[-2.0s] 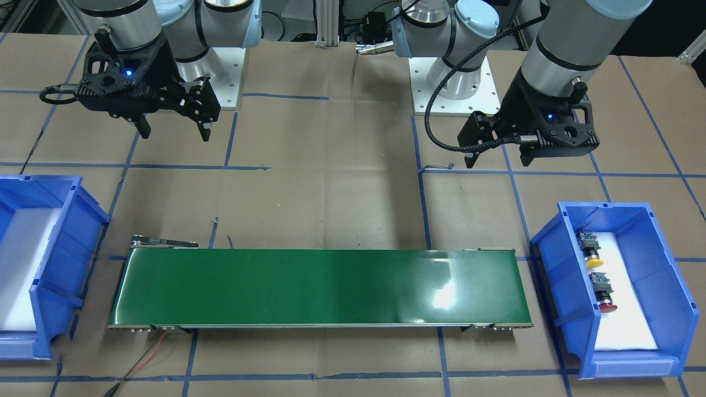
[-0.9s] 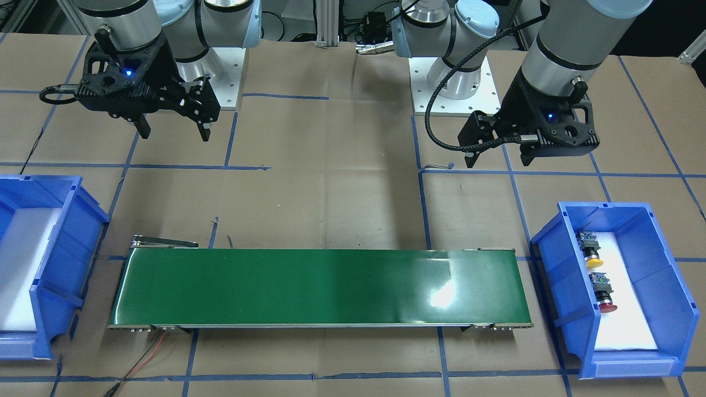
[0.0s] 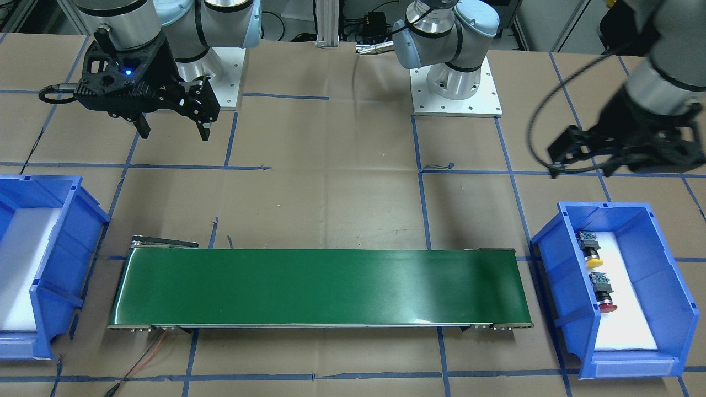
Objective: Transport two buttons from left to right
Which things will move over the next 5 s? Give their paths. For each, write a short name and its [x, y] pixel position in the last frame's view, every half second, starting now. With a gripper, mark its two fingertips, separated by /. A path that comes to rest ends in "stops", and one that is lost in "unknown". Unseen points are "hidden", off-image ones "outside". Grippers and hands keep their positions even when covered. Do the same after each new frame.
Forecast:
yellow push button: [590, 249] [590, 249] [590, 249] [590, 249] [590, 249] [590, 249] [597, 245] [608, 238] [620, 231] [608, 229] [586, 229]
robot's left gripper: [599, 173]/[550, 174] [667, 173]/[624, 175] [665, 192]/[625, 194] [640, 221]/[600, 222] [628, 238]/[589, 239] [614, 246]/[578, 247] [603, 247]/[568, 248] [591, 249]/[574, 249] [613, 239]/[596, 239] [654, 202]/[635, 202] [635, 203]/[615, 204]

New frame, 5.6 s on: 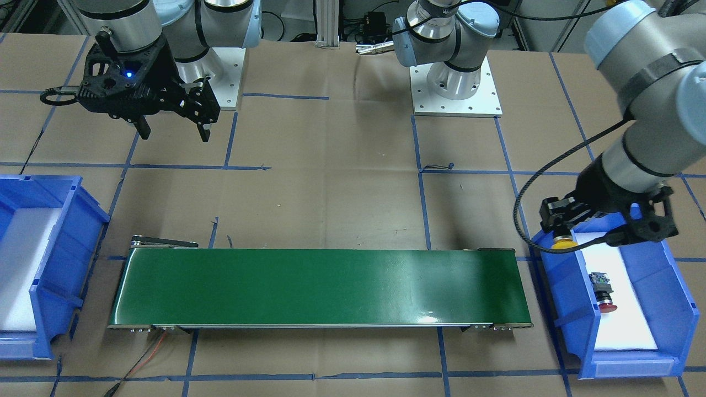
yellow push button: [560, 229] [501, 263] [470, 277] [462, 278] [453, 277] [443, 277] [429, 277] [415, 277] [403, 277] [391, 277] [379, 277]
robot's left gripper: [542, 230]/[522, 233] [491, 260]/[473, 264] [478, 272]/[461, 275] [494, 269]/[458, 276] [522, 232]/[476, 239] [556, 218]/[508, 225] [625, 218]/[578, 224] [661, 228]/[616, 231] [654, 268]/[611, 271] [637, 290]/[596, 292] [622, 296]/[588, 298]

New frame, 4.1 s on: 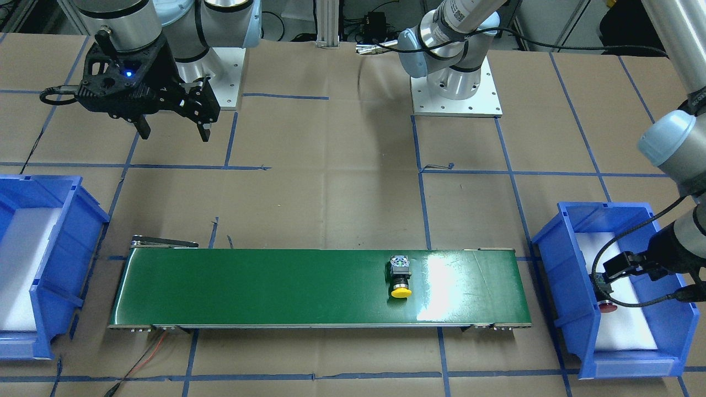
yellow push button: [399, 277] [387, 277] [375, 277] [364, 277] [353, 277] [341, 277] [329, 277] [318, 277] [308, 277] [294, 277] [281, 277]
red push button: [602, 292] [603, 292] [611, 288] [623, 281] [639, 266] [648, 244] [614, 244] [566, 249] [517, 253] [491, 264] [478, 270]
robot's left gripper: [649, 276]/[607, 279] [631, 293]/[592, 295] [615, 297]/[590, 299] [617, 299]/[600, 300] [648, 269]/[630, 269] [656, 247]/[637, 247] [619, 255]/[599, 256] [542, 258]/[522, 260] [507, 261]/[488, 263] [493, 272]/[475, 274] [494, 274]/[473, 276]
robot's right gripper: [206, 140]/[152, 138] [206, 140]/[152, 138] [207, 140]/[152, 138] [207, 140]/[152, 138] [206, 140]/[152, 137] [207, 139]/[152, 137] [205, 140]/[150, 137] [202, 142]/[146, 140] [204, 157]/[148, 156] [208, 189]/[154, 187] [212, 196]/[158, 194]

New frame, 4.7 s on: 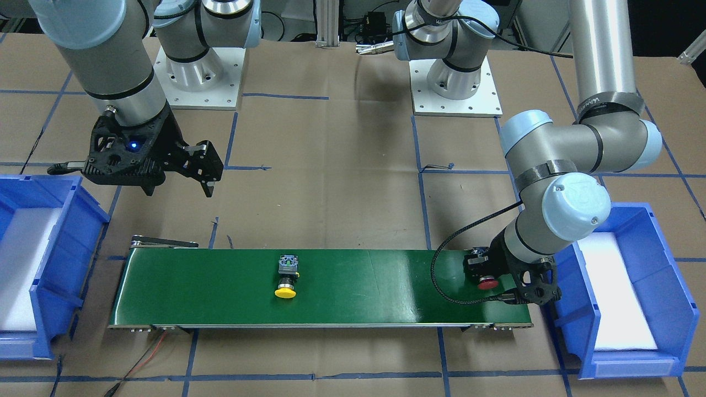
yellow push button: [287, 277] [276, 277] [265, 277] [254, 277] [239, 277] [225, 278] [211, 279] [187, 280] [37, 256] hidden hidden
red push button: [484, 270] [474, 271] [463, 271] [453, 271] [440, 271] [429, 271] [418, 271] [411, 270] [396, 270] [387, 270] [378, 270]
robot's left gripper: [492, 274]/[474, 275] [506, 275]/[472, 278] [525, 248]/[480, 252] [514, 179]/[464, 180] [511, 155]/[461, 155] [519, 157]/[468, 156] [524, 158]/[474, 158] [520, 157]/[470, 159] stops
robot's right gripper: [210, 194]/[156, 192] [215, 199]/[163, 199] [227, 215]/[177, 216] [242, 255]/[195, 257] [246, 272]/[202, 274] [248, 271]/[206, 272] [232, 274]/[204, 274] [182, 276]/[160, 275] [68, 255]/[42, 253] [10, 234]/outside [23, 234]/outside

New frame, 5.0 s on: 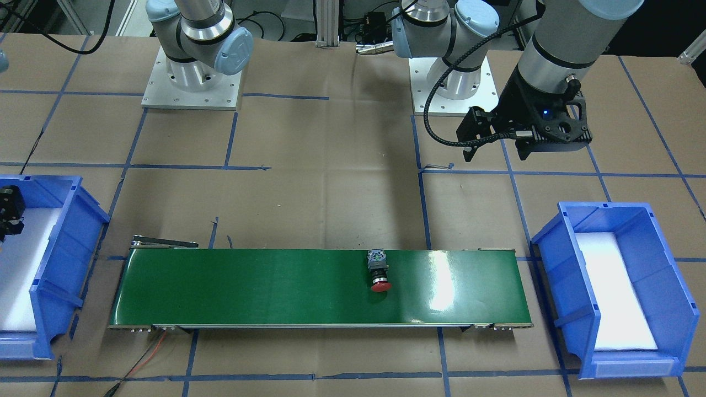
red push button: [378, 270] [364, 270] [350, 270] [342, 270] [331, 270] [316, 270] [303, 270] [296, 270] [281, 270] [267, 270] [254, 270]
robot's right gripper: [23, 234]/outside [38, 242]/[17, 244] [52, 243]/[32, 245] [51, 244]/[29, 246] [53, 240]/[6, 243] [17, 240]/outside [6, 242]/outside [82, 234]/[30, 233] [179, 232]/[130, 236] [220, 239]/[176, 246] [222, 251]/[179, 257]

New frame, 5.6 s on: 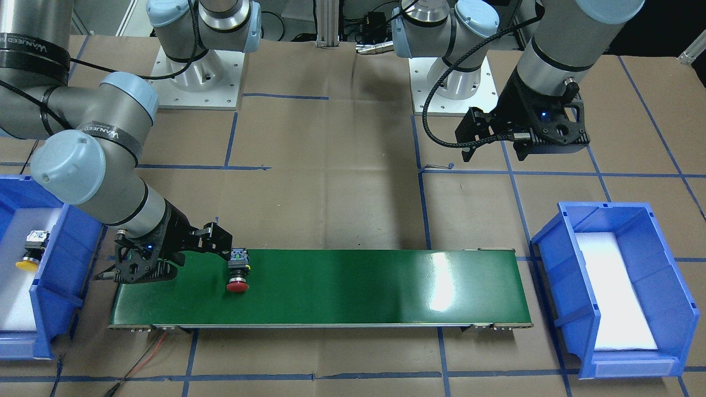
red push button: [238, 270] [226, 271] [214, 272] [201, 273] hidden hidden hidden hidden hidden hidden [12, 304]
robot's right gripper: [228, 256]/[186, 261] [233, 258]/[192, 262] [235, 260]/[197, 263] [221, 263]/[193, 265] [199, 269]/[179, 270] [86, 267]/[61, 266] outside outside [19, 292]/outside [29, 293]/[6, 295] [32, 291]/outside

